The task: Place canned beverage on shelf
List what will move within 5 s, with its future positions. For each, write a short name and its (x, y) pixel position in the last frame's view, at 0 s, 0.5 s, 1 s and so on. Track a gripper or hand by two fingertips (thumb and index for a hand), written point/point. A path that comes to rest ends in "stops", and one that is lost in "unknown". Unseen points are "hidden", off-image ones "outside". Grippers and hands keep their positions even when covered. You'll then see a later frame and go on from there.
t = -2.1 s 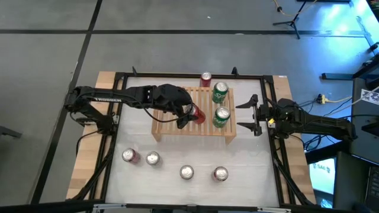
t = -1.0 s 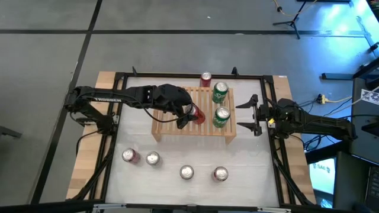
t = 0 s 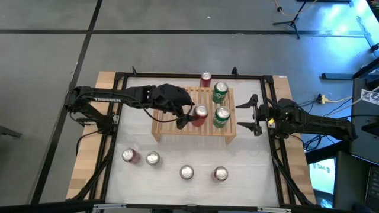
robot's left gripper: (195, 104)/(198, 118) (195, 105)/(199, 118) (194, 107)/(196, 120) (188, 108)/(190, 121) (189, 108)/(192, 122) (195, 113)/(198, 127) (198, 111)/(202, 123) (200, 113)/(205, 124) stops

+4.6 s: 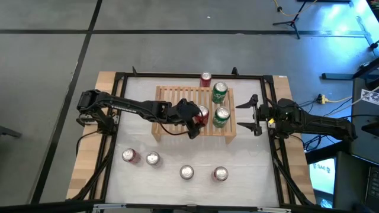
robot's left gripper: (200, 114)/(205, 125) (200, 113)/(204, 124) (199, 113)/(204, 125) (199, 113)/(205, 126) (196, 112)/(201, 126) (185, 110)/(190, 124) (161, 93)/(166, 110) (154, 97)/(159, 112) stops
robot's right gripper: (237, 122)/(235, 108) (237, 122)/(235, 108) (237, 122)/(235, 108) (237, 122)/(235, 108) (237, 122)/(235, 108) (237, 122)/(235, 108) (237, 115)/(238, 101) (235, 84)/(242, 71) (233, 58)/(240, 48) (219, 62)/(222, 54) (217, 65)/(218, 55)

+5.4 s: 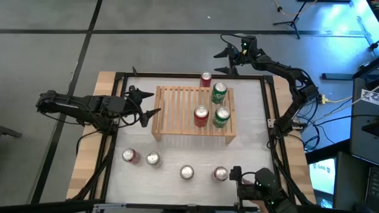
human hand: (246, 199)/(243, 180) (240, 200)/(236, 181) (236, 201)/(230, 181) (235, 200)/(229, 180) (232, 203)/(227, 183) (231, 204)/(228, 184) (228, 205)/(226, 187) (225, 206)/(223, 187) stops
robot's right gripper: (214, 68)/(214, 57) (212, 73)/(211, 63) (207, 76)/(206, 66) (208, 75)/(207, 65) (206, 77)/(206, 66) (207, 76)/(208, 66) (208, 80)/(209, 69) (206, 82)/(207, 72) stops

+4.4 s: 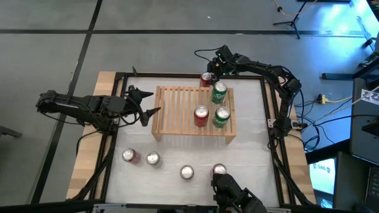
red soda can: (205, 82) (205, 82) (205, 82) (206, 80) (206, 77) (208, 70) (209, 62) (209, 53) (201, 61) (197, 75) (199, 80)
human hand: (224, 205)/(221, 186) (224, 205)/(221, 186) (224, 205)/(221, 186) (225, 206)/(223, 187) (227, 206)/(225, 188) (230, 208)/(230, 189) (233, 209)/(235, 189) outside outside outside outside
robot's left gripper: (154, 94)/(161, 107) (154, 94)/(161, 107) (154, 94)/(161, 107) (154, 94)/(161, 107) (154, 93)/(161, 106) (150, 88)/(159, 100) (149, 85)/(159, 96) (146, 79)/(157, 90) (151, 75)/(162, 84) (159, 77)/(171, 86) (161, 78)/(172, 87)
robot's right gripper: (205, 83)/(206, 73) (205, 83)/(206, 73) (205, 84)/(205, 73) (205, 83)/(205, 74) (205, 79)/(206, 71) (208, 72)/(210, 63) (208, 63)/(211, 53) (208, 52)/(213, 44) (201, 59)/(206, 52) (196, 72)/(202, 65) (197, 78)/(205, 72)

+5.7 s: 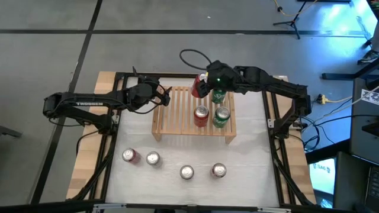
robot's left gripper: (161, 78)/(172, 87) (161, 78)/(172, 87) (160, 78)/(172, 87) (161, 78)/(172, 87) (161, 79)/(172, 88) (161, 79)/(172, 88) (161, 79)/(172, 88) (161, 79)/(172, 88) (161, 79)/(172, 88) (166, 80)/(176, 90) (175, 81)/(182, 94)
robot's right gripper: (198, 83)/(207, 77) (196, 86)/(206, 81) (197, 86)/(207, 81) (197, 89)/(206, 83) (196, 89)/(206, 83) (196, 89)/(206, 84) (193, 92)/(205, 84) (193, 91)/(206, 83) (194, 88)/(206, 79) (203, 81)/(215, 69) (223, 84)/(231, 67)

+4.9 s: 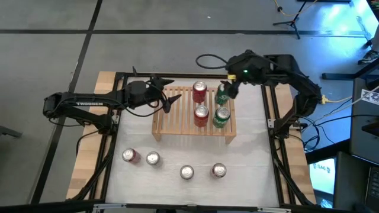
robot's right gripper: (221, 81)/(231, 66) (224, 97)/(222, 78) (226, 88)/(224, 71) (228, 93)/(224, 78) (229, 97)/(224, 82) (229, 98)/(225, 84) (227, 97)/(224, 83) (226, 95)/(224, 85) (224, 95)/(225, 84) stops

